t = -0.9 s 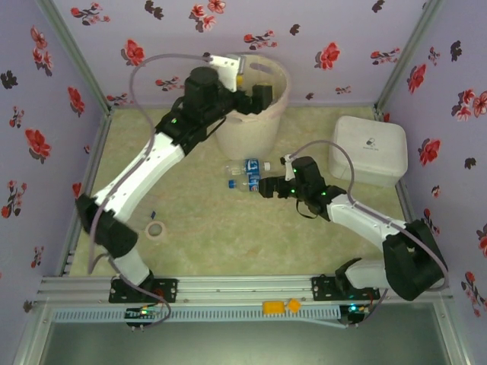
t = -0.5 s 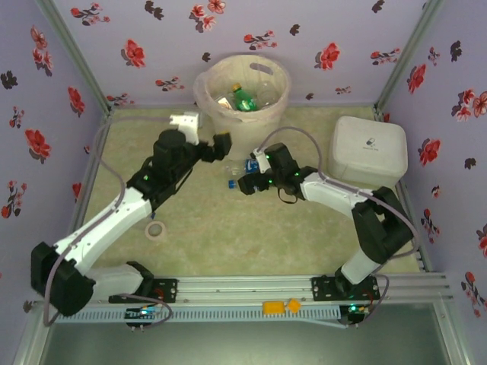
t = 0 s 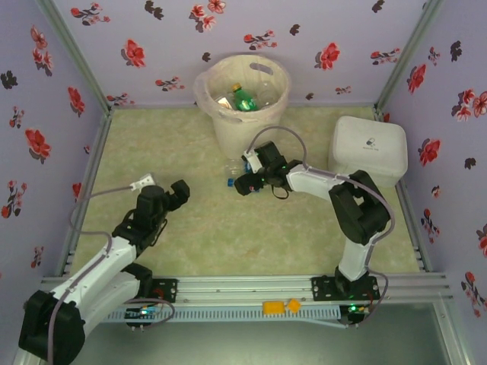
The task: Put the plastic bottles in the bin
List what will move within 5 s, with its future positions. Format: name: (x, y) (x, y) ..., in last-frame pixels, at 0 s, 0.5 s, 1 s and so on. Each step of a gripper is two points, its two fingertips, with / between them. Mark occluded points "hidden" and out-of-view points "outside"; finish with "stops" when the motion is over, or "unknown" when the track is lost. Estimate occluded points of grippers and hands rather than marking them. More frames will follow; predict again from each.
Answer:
clear bottle with blue cap: (250, 183) (251, 188) (249, 191) (245, 179) (255, 111) (254, 79) (245, 80) (232, 86) stops
clear bottle with white cap: (245, 167) (244, 167) (244, 167) (244, 167) (244, 167) (244, 167) (244, 167) (244, 167) (244, 167) (247, 167) (255, 176)
robot's left gripper: (159, 196)/(181, 183) (163, 197)/(183, 183) (169, 191)/(188, 177) (179, 188)/(198, 175) (185, 185)/(204, 174) (186, 188)/(206, 179) (185, 193)/(206, 184) (202, 168)/(224, 167) (223, 157)/(243, 160) (230, 156)/(249, 160) (237, 178)/(257, 182)
robot's right gripper: (239, 185)/(259, 173) (237, 201)/(254, 188) (244, 201)/(254, 194) (242, 192)/(251, 185) (248, 123)/(260, 117) (249, 82)/(262, 79) (244, 80)/(271, 74) (267, 112)/(296, 105) (286, 166)/(313, 163) stops

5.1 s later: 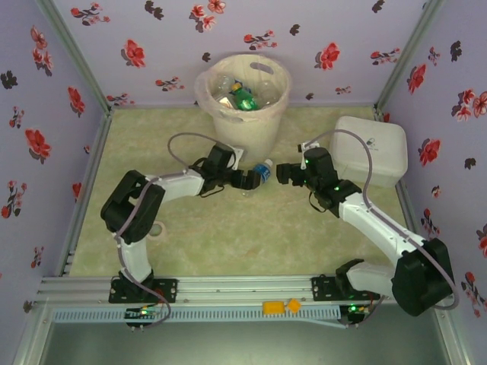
clear bottle with white cap: (256, 178) (250, 173) (244, 168) (237, 163) (248, 104) (259, 64) (264, 75) (256, 78) stops
robot's left gripper: (238, 175)/(258, 179) (244, 181)/(261, 189) (241, 185)/(253, 191) (228, 173)/(241, 179) (239, 110)/(255, 117) (251, 76)/(266, 80) (250, 89)/(274, 92) (237, 88)/(266, 94) (168, 124)/(199, 125) (124, 183)/(152, 176) (129, 173)/(156, 170)
robot's right gripper: (283, 167)/(310, 164) (286, 164)/(314, 163) (288, 163)/(315, 162) (278, 165)/(304, 164) (275, 170)/(299, 169) (281, 173)/(306, 172) (282, 174)/(307, 173) (286, 173)/(312, 173) (312, 167)/(340, 170) (330, 167)/(356, 172) (334, 169)/(359, 176)

